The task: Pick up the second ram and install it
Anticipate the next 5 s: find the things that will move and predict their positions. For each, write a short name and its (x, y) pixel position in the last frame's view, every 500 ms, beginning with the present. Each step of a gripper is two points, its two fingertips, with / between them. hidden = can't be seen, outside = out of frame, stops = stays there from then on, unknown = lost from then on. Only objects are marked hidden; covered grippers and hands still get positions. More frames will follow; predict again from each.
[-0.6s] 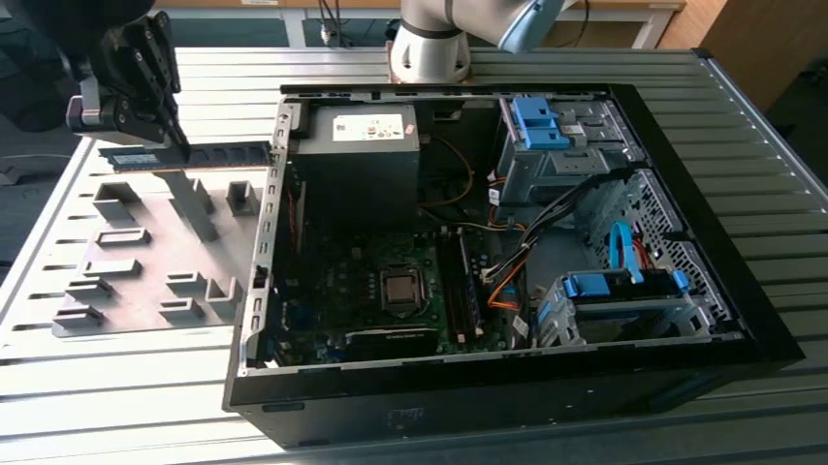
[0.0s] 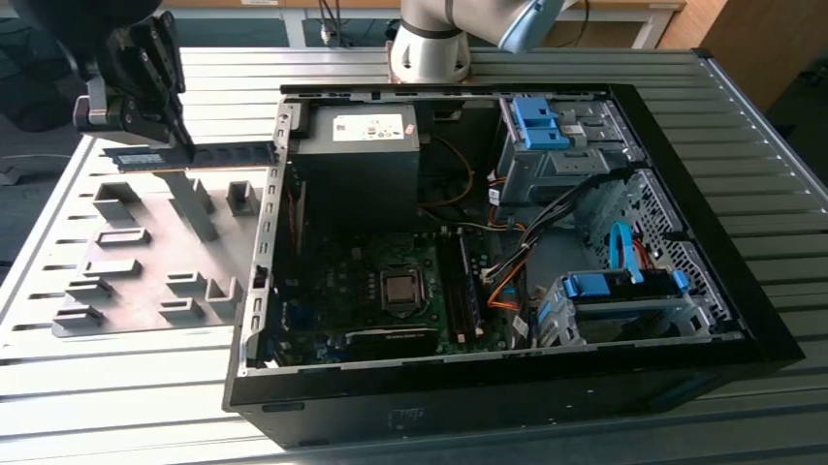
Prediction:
RAM stick: (192, 158) (196, 157) (201, 156) (204, 156) (208, 156) (212, 156) (216, 156) (219, 156) (223, 155) (227, 155) (231, 155)
gripper: (178, 171)/(177, 175) (182, 171)/(181, 174) (186, 170)/(184, 174) (189, 170)/(188, 174) (193, 170)/(192, 174) (197, 170)/(196, 174) (201, 170)/(200, 174) (204, 170)/(203, 173) (208, 169)/(207, 173) (212, 169)/(211, 173) (216, 169)/(215, 173)

